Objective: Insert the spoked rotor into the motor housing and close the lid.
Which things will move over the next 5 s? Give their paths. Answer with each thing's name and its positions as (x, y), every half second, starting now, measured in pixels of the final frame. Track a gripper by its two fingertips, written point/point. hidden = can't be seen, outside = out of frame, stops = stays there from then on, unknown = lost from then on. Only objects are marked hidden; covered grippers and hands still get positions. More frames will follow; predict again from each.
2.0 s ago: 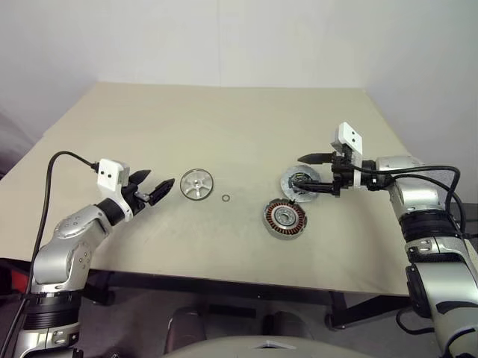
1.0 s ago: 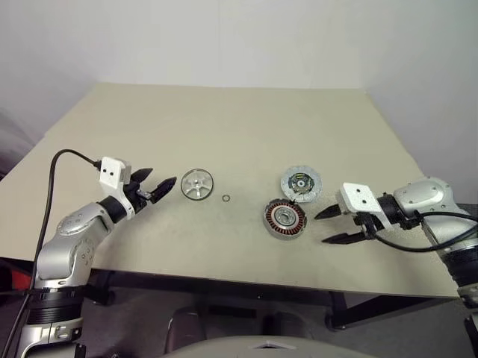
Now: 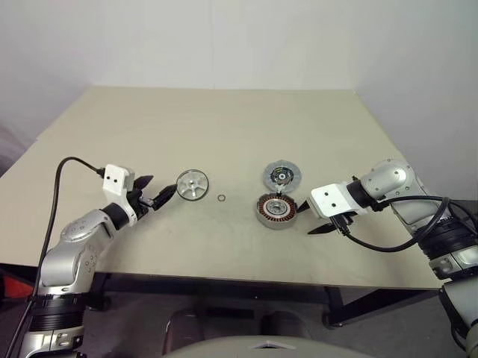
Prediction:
motor housing with copper coils: (276, 211) (281, 214) (281, 214) (283, 203) (277, 195) (263, 183) (250, 181) (236, 178) stops
grey lid with circuit board: (282, 177) (286, 177) (286, 177) (318, 186) (311, 180) (297, 171) (282, 166) (267, 160) stops
left gripper: (154, 175)/(178, 184) (152, 174)/(176, 183) (150, 172)/(175, 181) (145, 171)/(169, 179) stops
right gripper: (296, 212)/(307, 233) (297, 217)/(305, 239) (294, 213)/(300, 230) (289, 207)/(291, 219) (281, 198)/(283, 209) (268, 186)/(270, 195) (255, 183)/(257, 192) (242, 180)/(243, 188) (231, 185)/(232, 193) (217, 192)/(217, 199) (212, 196)/(212, 201)

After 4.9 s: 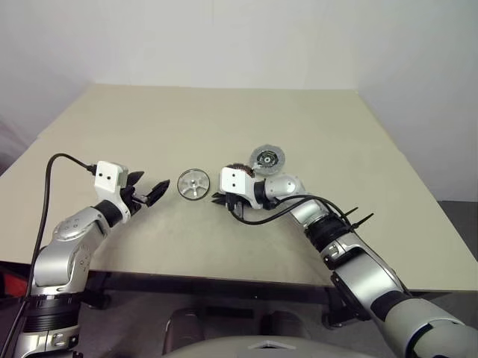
motor housing with copper coils: (236, 178) (236, 178) (236, 178) (236, 178) (236, 178) (236, 178) (236, 178) (236, 178) (245, 168) (245, 168) (242, 170)
right gripper: (211, 196)/(211, 201) (215, 196)/(216, 201) (219, 196)/(220, 200) (223, 195)/(223, 200) (228, 185)/(229, 192) (236, 180)/(236, 188) (238, 181)/(238, 190) (239, 183)/(240, 191) (250, 168)/(251, 175) (248, 168)/(250, 176) (244, 172)/(246, 180)

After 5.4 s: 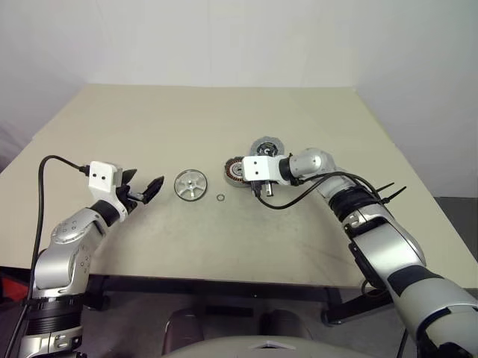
small metal ring: (220, 198) (220, 198) (223, 195) (224, 193) (220, 194) (217, 196) (215, 198) (214, 198) (215, 188) (227, 172) (237, 170)
right gripper: (241, 175)/(243, 183) (223, 184)/(223, 195) (220, 193)/(218, 205) (222, 189)/(219, 204) (219, 187)/(215, 202) (218, 188)/(214, 202) (217, 190)/(213, 204) (215, 193)/(212, 204) (216, 185)/(213, 192) (228, 169)/(225, 175) (238, 167)/(236, 172)

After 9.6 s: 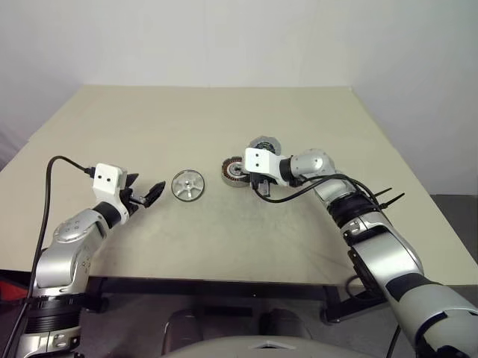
motor housing with copper coils: (238, 172) (236, 171) (235, 170) (234, 170) (233, 168) (230, 173) (223, 184) stops
grey lid with circuit board: (265, 151) (265, 152) (269, 156) (268, 156) (268, 156) (262, 161) (254, 167) stops
small metal ring: (238, 169) (236, 169) (235, 167) (234, 167) (233, 166) (230, 171) (223, 181) stops
left gripper: (139, 174)/(166, 181) (139, 176)/(166, 183) (139, 177)/(165, 184) (139, 177)/(165, 184) (138, 177)/(165, 184) (137, 177)/(164, 183) (137, 177)/(164, 183) (137, 177)/(164, 183) (152, 178)/(172, 183) (170, 180)/(182, 182) (187, 182)/(192, 181)
right gripper: (240, 167)/(239, 179) (238, 175)/(238, 186) (238, 174)/(238, 183) (237, 175)/(238, 184) (236, 173)/(238, 182) (236, 178)/(238, 186) (231, 187)/(233, 196) (228, 185)/(231, 198) (226, 179)/(229, 194) (224, 172)/(226, 189) (223, 166)/(223, 184)

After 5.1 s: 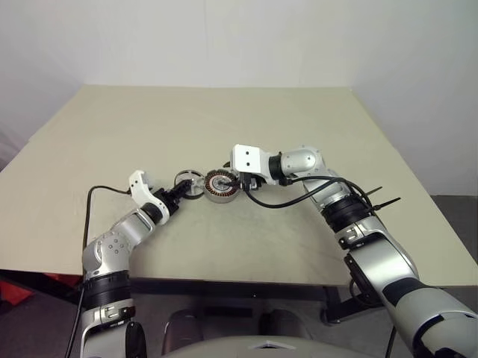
silver spoked rotor: (190, 184) (192, 181) (181, 185) (196, 176) (211, 168) (225, 172) (226, 183) stops
left gripper: (187, 182)/(192, 181) (182, 180)/(186, 179) (170, 183)/(174, 183) (184, 175)/(187, 175) (197, 167)/(201, 167) (211, 170)/(215, 170) (214, 177)/(218, 177) (209, 177)/(214, 178) (194, 177)/(199, 177) (180, 176)/(184, 177) (176, 177)/(180, 177)
right gripper: (223, 166)/(223, 184) (225, 164)/(225, 182) (226, 164)/(226, 181) (245, 166)/(244, 183) (265, 168)/(262, 186) (264, 171)/(261, 189) (264, 170)/(258, 187) (260, 169)/(255, 185) (245, 168)/(241, 181) (229, 166)/(226, 176) (228, 179)/(226, 185)

